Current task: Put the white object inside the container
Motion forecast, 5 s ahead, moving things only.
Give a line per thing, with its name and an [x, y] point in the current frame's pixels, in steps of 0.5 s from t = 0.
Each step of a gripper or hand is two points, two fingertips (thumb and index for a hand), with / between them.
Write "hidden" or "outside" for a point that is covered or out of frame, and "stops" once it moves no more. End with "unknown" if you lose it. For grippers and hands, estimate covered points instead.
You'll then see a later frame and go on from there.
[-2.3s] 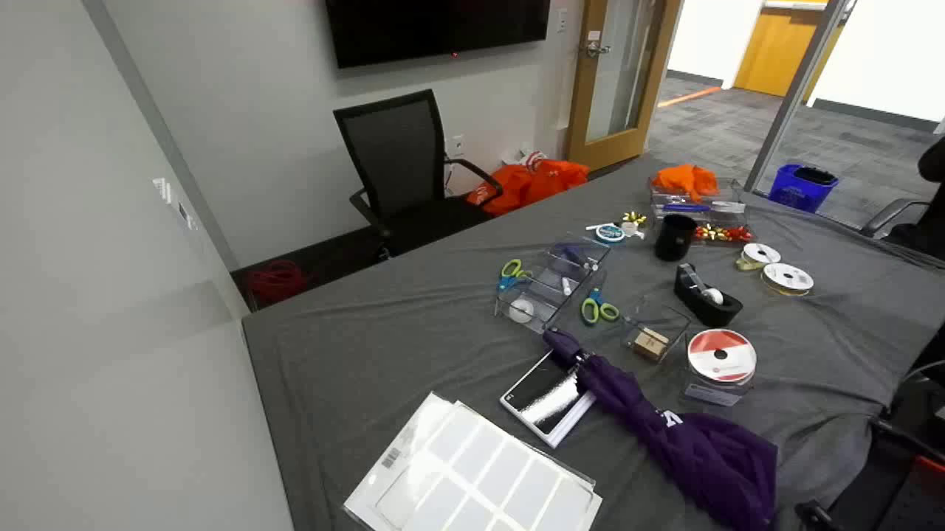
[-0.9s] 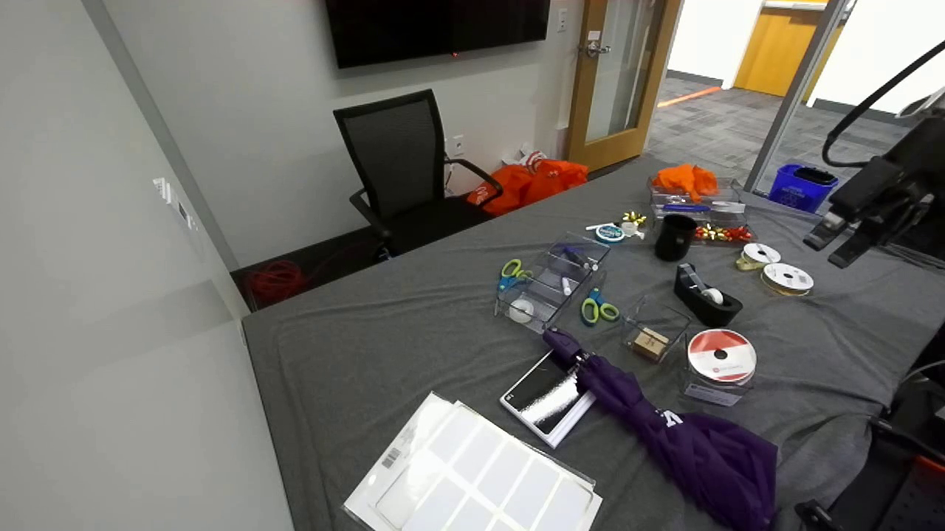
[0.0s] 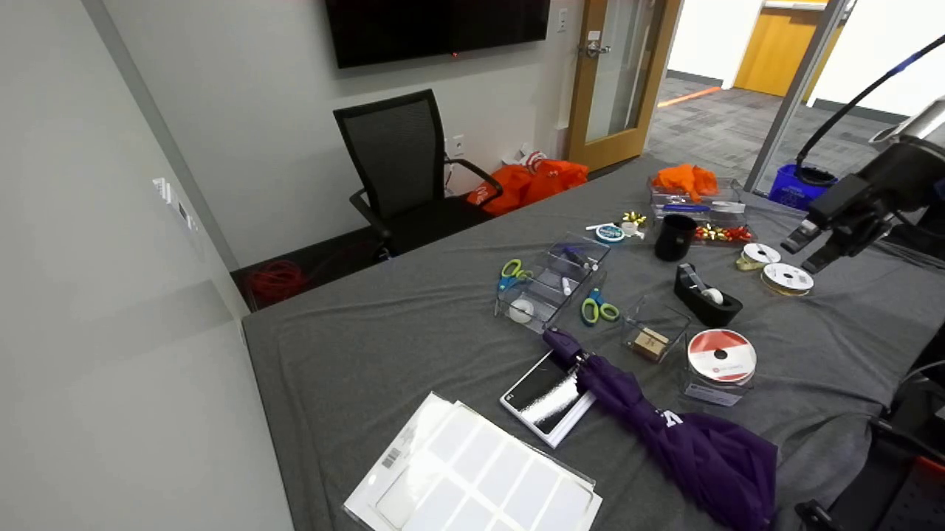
gripper: [808, 267]/[790, 250] [776, 299]/[756, 284] [759, 335]/[743, 328] [754, 341]/[739, 337] [757, 339]/[744, 332] [757, 340]/[746, 333] [745, 348]/[736, 341] stops

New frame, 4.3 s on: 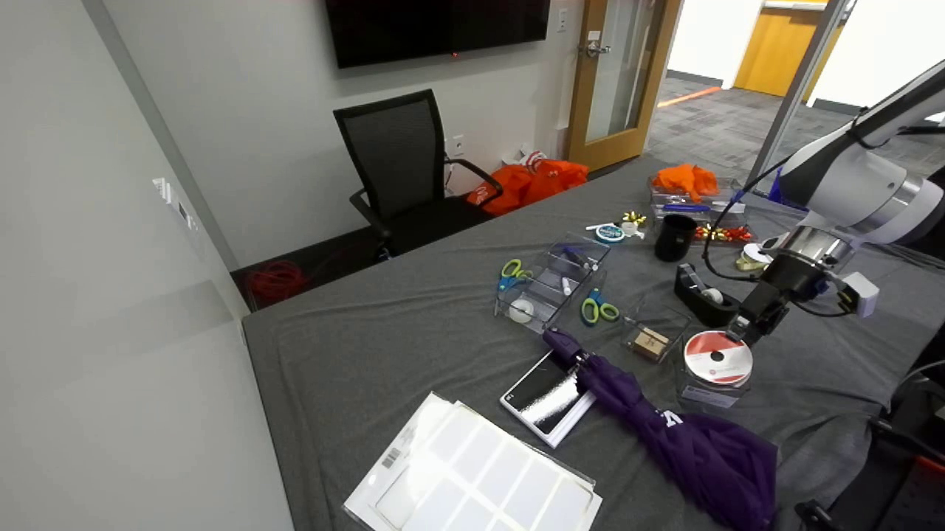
white ribbon spool with red label: [718, 360] [718, 360] [718, 360] [718, 360] [717, 359] [715, 357] [711, 333] [699, 293] [657, 245] [611, 228] [576, 246]
human hand: outside outside outside outside outside outside outside outside outside [882, 166]/[866, 176] [942, 137]/[932, 148]
gripper: [744, 348]/[735, 341] [744, 349]/[735, 341] [744, 349]/[735, 341] [740, 349]/[732, 341] [731, 348]/[725, 340] [726, 351]/[723, 347] [728, 343]/[727, 339] [714, 292]/[712, 285] [674, 240]/[670, 231] [625, 232]/[619, 222] [591, 250]/[584, 241]

